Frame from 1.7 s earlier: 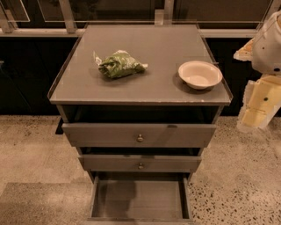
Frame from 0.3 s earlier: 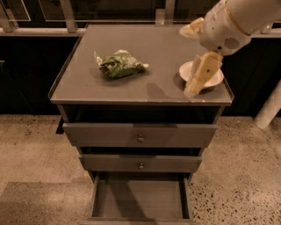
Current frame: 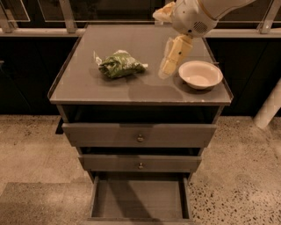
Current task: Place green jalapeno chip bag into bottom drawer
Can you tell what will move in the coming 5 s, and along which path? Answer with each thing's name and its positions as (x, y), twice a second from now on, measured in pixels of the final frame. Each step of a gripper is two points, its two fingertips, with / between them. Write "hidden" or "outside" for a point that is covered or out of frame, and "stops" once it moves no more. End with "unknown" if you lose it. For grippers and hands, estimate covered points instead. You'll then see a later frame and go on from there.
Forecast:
green jalapeno chip bag: (120, 65) (120, 65) (120, 65) (120, 65) (120, 65) (119, 66) (118, 70) (116, 71) (114, 69) (119, 61) (120, 62)
robot gripper: (153, 16)/(162, 77) (155, 16)/(162, 78) (147, 21)/(153, 79) (134, 29)/(139, 81) (126, 39)/(131, 85) (121, 49)/(125, 86) (117, 58)/(119, 81) (116, 60)/(120, 77) (115, 60)/(119, 75) (122, 49)/(124, 67) (124, 49)/(124, 68)

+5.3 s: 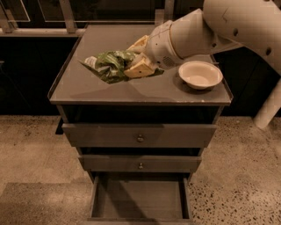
green jalapeno chip bag: (119, 66) (132, 76) (145, 93) (153, 97) (154, 114) (155, 135) (155, 147) (155, 150) (156, 158) (156, 165) (154, 171)
robot gripper: (123, 53)/(124, 73) (138, 62)/(136, 84) (155, 80)/(148, 104) (163, 85)/(155, 109) (163, 104)/(155, 126) (163, 128)/(155, 147) (165, 142)/(155, 160) (165, 145)/(155, 162) (165, 154)/(155, 169) (164, 162)/(155, 176) (162, 169)/(154, 182)

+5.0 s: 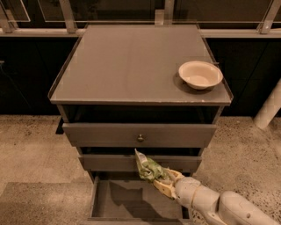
green jalapeno chip bag: (154, 171) (153, 174) (154, 180) (155, 188) (155, 190) (153, 193) (150, 197) (149, 199) (149, 201) stops
robot gripper: (162, 169)/(154, 182) (161, 171)/(152, 184) (161, 177)/(152, 189) (161, 185)/(153, 196) (162, 188)/(153, 198) (160, 190)/(152, 200) (155, 195)/(148, 202) (155, 197)/(148, 203) stops

